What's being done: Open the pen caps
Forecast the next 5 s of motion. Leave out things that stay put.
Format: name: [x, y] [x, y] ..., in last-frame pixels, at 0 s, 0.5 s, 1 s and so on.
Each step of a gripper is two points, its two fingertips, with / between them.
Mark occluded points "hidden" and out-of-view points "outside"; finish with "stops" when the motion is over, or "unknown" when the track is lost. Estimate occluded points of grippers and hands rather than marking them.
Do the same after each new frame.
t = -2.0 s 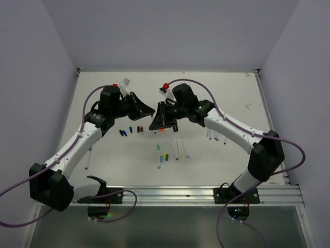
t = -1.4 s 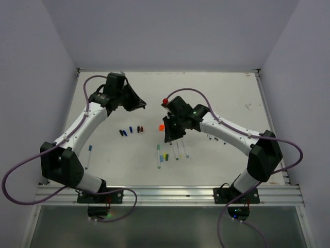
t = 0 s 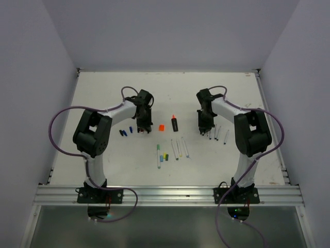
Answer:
small black pen cap: [147, 131] [144, 132] [143, 131] [143, 130] [143, 135] stops
white marker with green end: [159, 157] [159, 157] [159, 157] [159, 157] [159, 157] [159, 157] [159, 157] [157, 152] [153, 145] [152, 139] [151, 139]
light green marker cap: [158, 147] [158, 147] [158, 147] [158, 147] [158, 147] [158, 147] hidden hidden [150, 131] [151, 128] [149, 128]
robot's left gripper: [149, 130]/[150, 130] [143, 131]/[144, 131] [138, 132]/[145, 132] [137, 129]/[144, 129] [134, 131]/[145, 131] [128, 121]/[139, 119] [125, 118]/[137, 116] [125, 120]/[138, 117] [135, 120]/[144, 118] [147, 123]/[153, 122] [150, 126]/[154, 125]
robot's right gripper: [202, 133]/[203, 133] [201, 133]/[206, 133] [184, 121]/[191, 120] [173, 132]/[179, 131] [170, 133]/[177, 132] [161, 142]/[166, 141] [157, 150]/[162, 149] [157, 153]/[159, 153] [150, 145]/[151, 145] [151, 133]/[152, 133] [150, 133]/[151, 133]

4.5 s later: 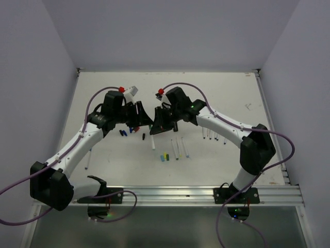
white marker with green end: [152, 138] [151, 139] [149, 137] [149, 135] [164, 138] [180, 140] [191, 143] [194, 146] stops
light green marker cap: [151, 128] [149, 128] [149, 127] [147, 125] hidden hidden hidden hidden [160, 161] stops
robot's left gripper: [147, 123]/[153, 122] [150, 126]/[154, 125] [151, 125]/[152, 125] [150, 123]/[150, 122] [146, 118]/[147, 117] [147, 123]/[147, 122] [153, 155]/[154, 155] [154, 161]/[156, 161] [152, 159]/[158, 159] [122, 133]/[136, 130] [88, 150]/[103, 139]
robot's right gripper: [151, 133]/[152, 133] [150, 132]/[151, 132] [149, 133]/[152, 133] [147, 137]/[147, 137] [151, 148]/[152, 148] [178, 142]/[179, 142] [191, 144]/[192, 143] [194, 148]/[194, 148] [191, 148]/[194, 148] [184, 141]/[189, 140] [181, 136]/[186, 135]

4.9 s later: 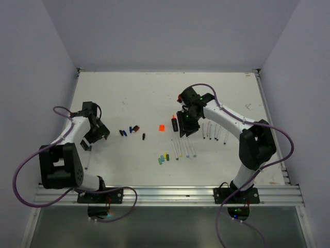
white marker with blue end: [88, 158] [88, 158] [94, 155] [99, 150] [123, 132] [139, 129] [146, 128] [148, 127] [149, 126] [149, 128] [149, 130]
blue marker cap: [90, 148] [90, 148] [96, 145] hidden [120, 123] [136, 118] [143, 116] [144, 115] [145, 115] [145, 116] [145, 119]
robot's left gripper: [90, 149]/[105, 139] [85, 156]/[98, 146] [91, 153]/[100, 145] [96, 146]/[97, 146] [118, 124]/[118, 124] [139, 121]/[139, 121] [145, 119]/[145, 119] [145, 119]/[145, 119] [145, 118]/[146, 117] stops
robot's right gripper: [181, 136]/[186, 135] [181, 137]/[186, 136] [181, 137]/[186, 136] [182, 136]/[187, 135] [177, 134]/[181, 134] [153, 125]/[158, 125] [141, 129]/[145, 130] [146, 128]/[151, 128] [147, 130]/[152, 129] [147, 132]/[148, 132] [147, 135]/[148, 135]

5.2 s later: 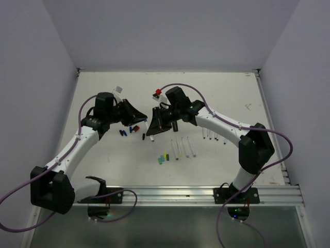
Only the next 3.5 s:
white marker with blue end: [149, 130] [156, 128] [156, 131] [181, 137] [198, 142] [197, 143] [196, 145] [195, 146]
blue marker cap: [145, 119] [150, 117] [150, 113] [147, 133] [149, 156] [150, 164] [156, 164] [158, 164]
robot's left gripper: [146, 118]/[146, 117] [150, 115]/[151, 114] [151, 110]/[151, 109] [144, 121]/[145, 121] [153, 155]/[155, 155] [151, 163]/[152, 163] [151, 162]/[155, 161] [146, 158]/[155, 156]
robot's right gripper: [147, 135]/[148, 135] [155, 132]/[156, 131] [156, 135]/[157, 135] [173, 136]/[174, 136] [198, 146]/[199, 146] [197, 147]/[199, 147] [193, 149]/[197, 148] [191, 143]/[201, 141]

